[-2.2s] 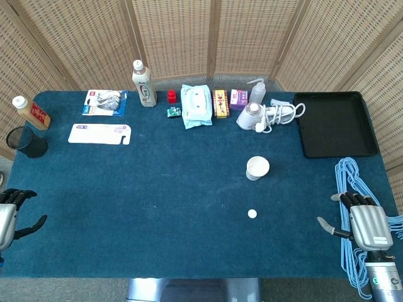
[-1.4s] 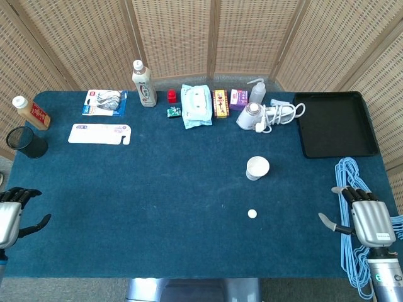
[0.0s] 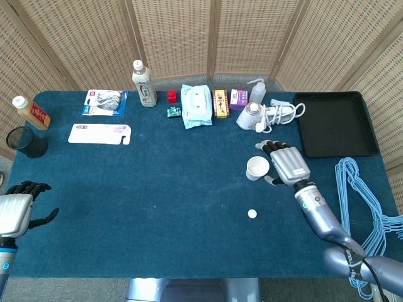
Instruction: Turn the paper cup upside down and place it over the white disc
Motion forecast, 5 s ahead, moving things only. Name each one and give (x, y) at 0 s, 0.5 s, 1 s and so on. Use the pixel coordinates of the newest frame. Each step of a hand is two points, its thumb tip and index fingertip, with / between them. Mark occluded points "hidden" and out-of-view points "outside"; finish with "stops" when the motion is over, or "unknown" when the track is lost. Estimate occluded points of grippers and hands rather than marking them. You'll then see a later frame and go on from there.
white paper cup: (258, 168) (258, 168) (257, 168) (257, 168) (257, 168) (257, 168) (257, 169) (253, 169) (247, 176) (252, 181) (256, 184)
right robot hand: (265, 177)/(256, 146) (258, 178)/(249, 155) (258, 178)/(250, 155) (259, 176)/(253, 153) (259, 176)/(252, 153) (259, 177)/(252, 153) (258, 177)/(252, 155) (255, 177)/(252, 158) (251, 182)/(248, 164) (258, 188)/(253, 166) (262, 190)/(254, 167)

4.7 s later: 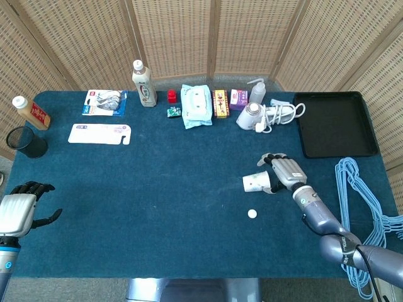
white paper cup: (257, 182) (256, 185) (254, 185) (255, 187) (255, 187) (253, 185) (249, 183) (242, 187) (239, 201) (244, 207) (250, 210)
right robot hand: (263, 189)/(258, 165) (261, 191)/(251, 168) (256, 193)/(247, 169) (253, 196)/(246, 173) (251, 196)/(245, 174) (248, 194)/(243, 173) (244, 192)/(240, 173) (240, 196)/(237, 178) (240, 209)/(234, 188) (247, 215)/(240, 194) (254, 217)/(246, 197)

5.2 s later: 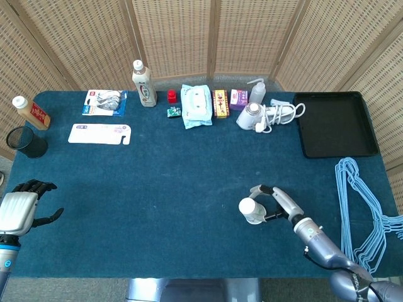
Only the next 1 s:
left robot hand: (63, 208)/(57, 187) (61, 210)/(54, 188) (54, 213)/(47, 192)
right robot hand: (256, 218)/(249, 198) (263, 210)/(260, 183) (269, 196)/(273, 179)

